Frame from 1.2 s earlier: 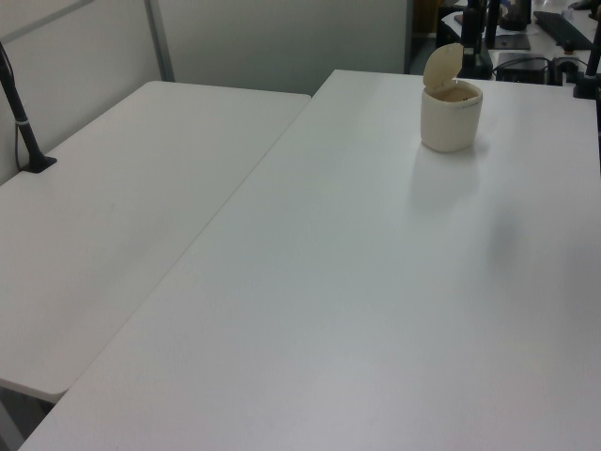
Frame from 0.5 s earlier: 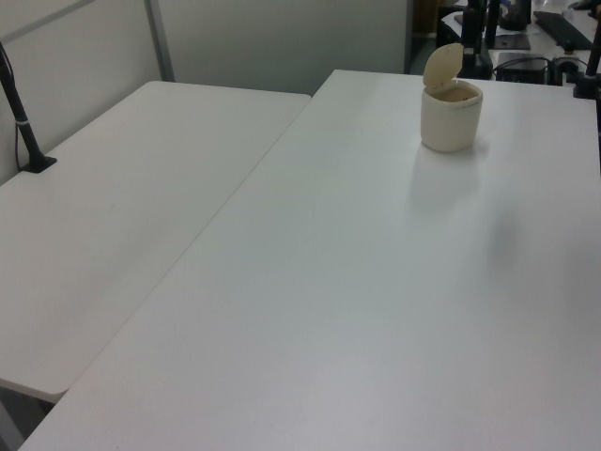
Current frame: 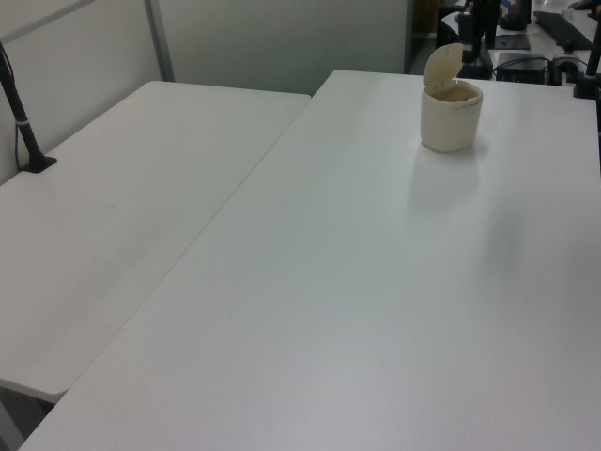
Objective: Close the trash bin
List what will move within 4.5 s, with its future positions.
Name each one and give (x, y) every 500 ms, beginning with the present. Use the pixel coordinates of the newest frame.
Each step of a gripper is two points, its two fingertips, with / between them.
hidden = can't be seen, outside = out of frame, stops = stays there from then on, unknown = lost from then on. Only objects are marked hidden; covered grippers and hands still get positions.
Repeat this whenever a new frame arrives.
robot gripper: (467, 63)/(470, 61) (456, 40)/(459, 39) (439, 33)/(442, 32) (437, 48)/(440, 47) (446, 65)/(449, 64) (455, 82)/(458, 81) (457, 91)/(460, 90) (452, 81)/(456, 80) (445, 88)/(449, 86) (444, 89)/(448, 87)

